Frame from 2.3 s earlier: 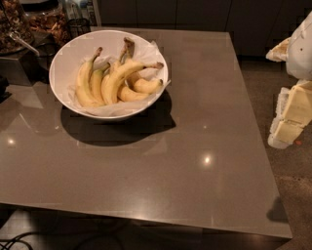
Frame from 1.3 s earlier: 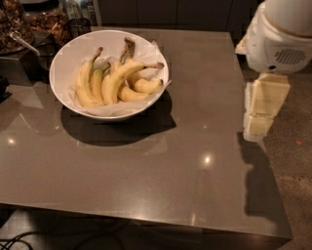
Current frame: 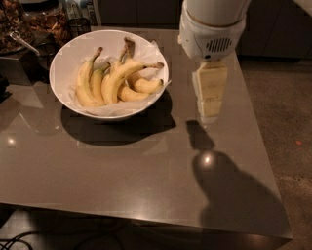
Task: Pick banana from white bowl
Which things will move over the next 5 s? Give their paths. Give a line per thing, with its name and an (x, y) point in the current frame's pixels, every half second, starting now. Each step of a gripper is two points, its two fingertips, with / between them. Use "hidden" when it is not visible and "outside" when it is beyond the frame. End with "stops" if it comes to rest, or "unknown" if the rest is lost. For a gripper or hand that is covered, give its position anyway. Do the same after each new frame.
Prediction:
robot gripper: (209, 121)/(208, 78) (188, 107)/(184, 69) (171, 98)/(165, 63) (156, 90)/(148, 60) (141, 83)/(132, 56) (131, 83)/(122, 57) (125, 85)/(116, 60) (124, 89)/(114, 65) (124, 94)/(114, 69) (126, 98)/(115, 73) (125, 99)/(116, 77)

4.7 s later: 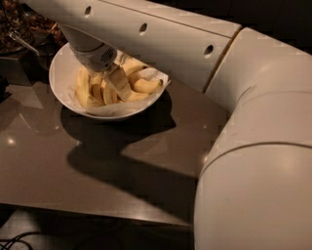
yellow banana: (125, 77) (128, 78) (136, 84) (134, 83) (134, 82) (129, 77) (125, 74) (123, 69) (118, 68) (114, 62) (116, 58)
robot gripper: (126, 100)/(115, 74) (126, 98)/(118, 78) (130, 95)/(124, 80) (129, 95)/(123, 79) (128, 91)/(123, 76) (124, 86)/(119, 71) (121, 83)/(116, 68) (118, 77)/(113, 63) (113, 77)/(108, 62) (108, 71)/(105, 57) (111, 67)/(108, 53)

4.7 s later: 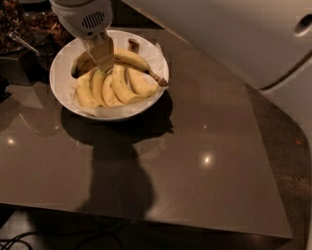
yellow banana: (113, 60) (118, 58) (123, 55) (112, 56) (102, 58) (96, 56) (89, 55) (83, 49) (82, 44) (82, 39) (86, 35)
robot gripper: (107, 69)/(103, 55) (113, 66)/(110, 52) (119, 63)/(116, 49) (107, 63)/(105, 50) (98, 65)/(96, 51) (91, 64)/(89, 50) (84, 63)/(82, 49) (78, 58)/(77, 43) (76, 51)/(75, 37) (76, 46)/(75, 33) (81, 43)/(79, 29)

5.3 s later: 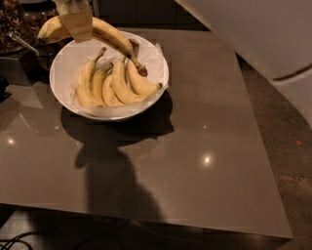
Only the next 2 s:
yellow banana: (89, 33) (90, 33) (88, 30) (88, 27) (87, 24)
robot gripper: (84, 41)/(82, 27) (85, 40)/(83, 27) (84, 37)/(82, 23) (83, 35)/(82, 20) (83, 33)/(82, 18)

